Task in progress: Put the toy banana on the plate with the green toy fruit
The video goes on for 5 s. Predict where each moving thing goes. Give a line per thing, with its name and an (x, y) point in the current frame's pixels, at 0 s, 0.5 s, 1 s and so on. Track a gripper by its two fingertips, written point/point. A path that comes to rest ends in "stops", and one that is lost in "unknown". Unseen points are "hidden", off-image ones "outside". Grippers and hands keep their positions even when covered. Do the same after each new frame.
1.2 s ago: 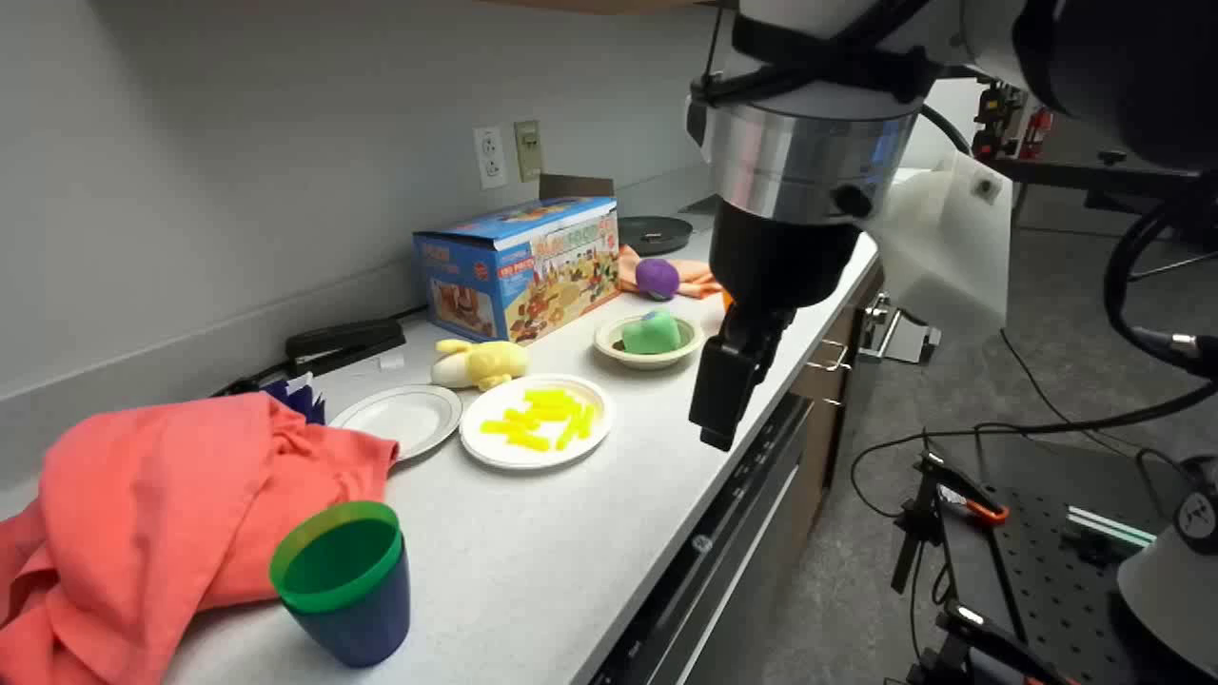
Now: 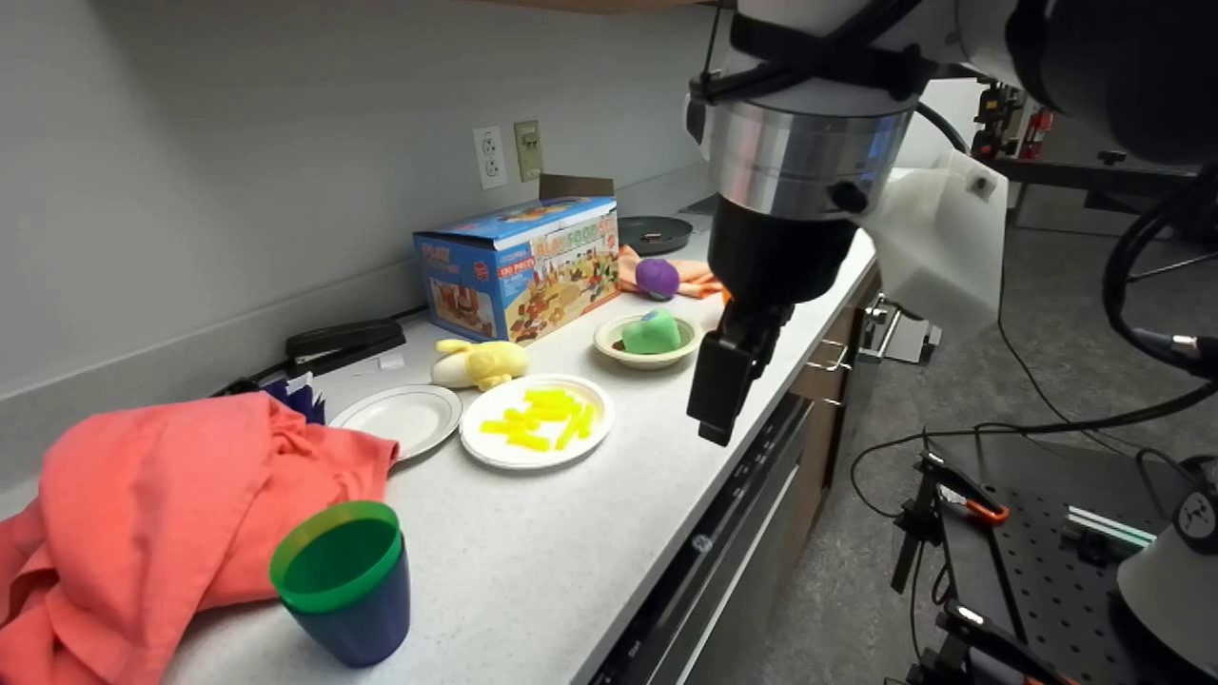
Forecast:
yellow plush toy banana: (481, 365) (481, 365) (481, 365) (481, 365) (481, 365) (481, 365) (481, 365) (481, 365) (481, 365) (494, 360) (507, 340)
gripper: (752, 357)/(712, 431) (705, 322)/(655, 383) (637, 266)/(573, 308) (605, 254)/(537, 284) (605, 257)/(538, 286) (612, 259)/(551, 287) (565, 285)/(504, 310) (526, 295)/(468, 325) (509, 327)/(457, 364) (513, 322)/(468, 359) (512, 340)/(492, 355)

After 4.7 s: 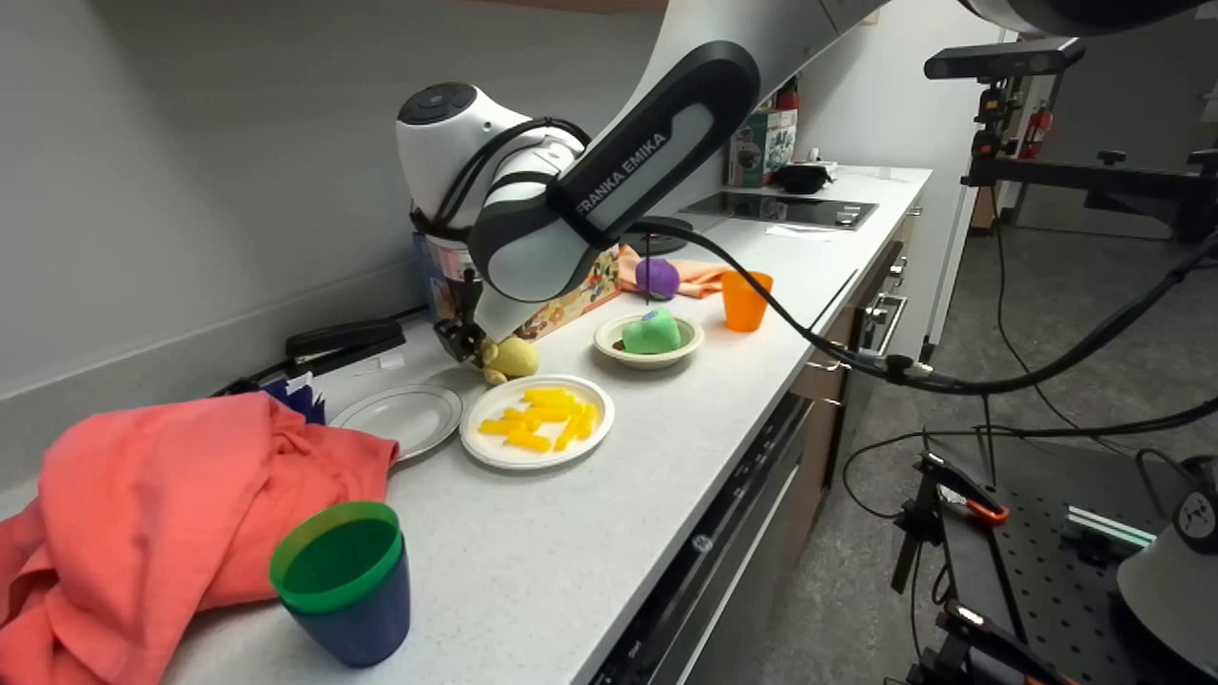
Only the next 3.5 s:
yellow plush toy banana: (499, 358) (511, 331) (523, 303) (549, 287) (602, 292) (641, 292) (636, 297) (632, 311)
gripper: (514, 330)/(478, 360) (507, 338)/(496, 346) (495, 290)/(491, 293) (554, 274)/(550, 277) (617, 285)/(612, 287) (645, 284)/(640, 285) (636, 285)/(631, 286) (638, 296)/(622, 300)

